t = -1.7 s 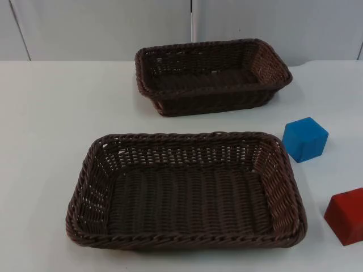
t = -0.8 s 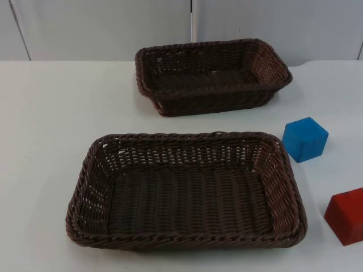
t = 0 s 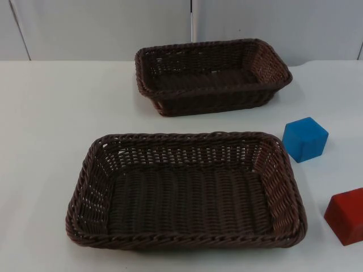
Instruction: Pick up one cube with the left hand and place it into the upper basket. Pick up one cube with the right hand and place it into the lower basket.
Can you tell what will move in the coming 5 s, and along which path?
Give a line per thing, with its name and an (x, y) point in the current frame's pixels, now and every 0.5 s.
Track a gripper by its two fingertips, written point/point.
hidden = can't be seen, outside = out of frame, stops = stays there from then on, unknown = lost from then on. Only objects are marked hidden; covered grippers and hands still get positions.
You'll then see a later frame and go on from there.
left gripper: outside outside outside outside outside (220, 54)/(184, 26) (274, 61)/(239, 33) (315, 106)/(280, 80) (347, 132)/(310, 106) (356, 147)/(319, 119) (350, 152)/(313, 125)

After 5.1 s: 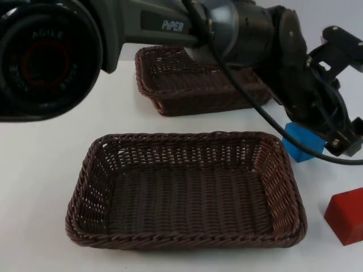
blue cube: (305, 139) (305, 139) (305, 139) (305, 139) (309, 143) (330, 81) (339, 57) (310, 44) (251, 21) (206, 5) (197, 0)
left gripper: (349, 153)/(312, 126) (329, 144)/(294, 119) (324, 151)/(289, 126) (323, 158)/(287, 133) (319, 152)/(299, 135) (342, 85)/(320, 70) (353, 60)/(329, 45) (323, 46)/(297, 31) (262, 22)/(238, 11) (222, 8)/(200, 0) outside

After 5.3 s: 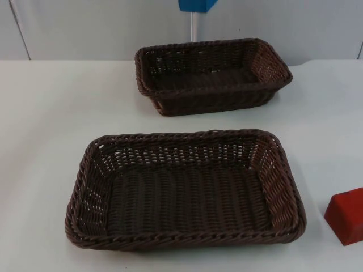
blue cube: (197, 1) (195, 45) (193, 65) (192, 72) stops
left gripper: outside (208, 52)/(181, 48) (207, 64)/(179, 61) (209, 70)/(175, 67) (214, 44)/(167, 41) (220, 2)/(166, 0) outside outside outside outside outside

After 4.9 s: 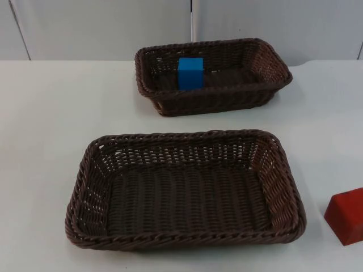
left gripper: outside outside outside (22, 65)/(0, 52) (10, 52)/(0, 40) stops
right gripper: outside outside outside outside outside outside outside outside outside (325, 204)/(362, 190) (318, 213)/(362, 200)

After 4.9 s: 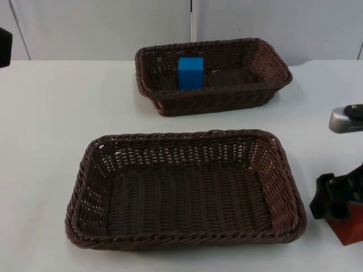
red cube: (351, 216) (349, 212) hidden hidden hidden hidden hidden (199, 151) (196, 161) (194, 171) (192, 180)
right gripper: (315, 214)/(362, 200) (331, 210)/(362, 201) outside outside outside outside outside (180, 145)/(215, 127) (172, 123)/(216, 101) (164, 100)/(217, 76) (165, 83)/(226, 56)

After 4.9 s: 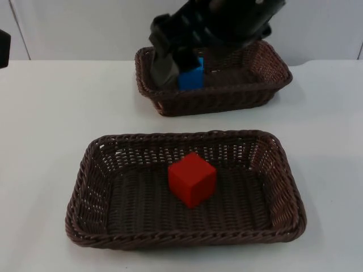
right gripper: (158, 83)/(218, 56) (193, 86)/(254, 60) (246, 75)/(297, 51) (327, 43)/(352, 23) outside outside outside outside outside outside outside

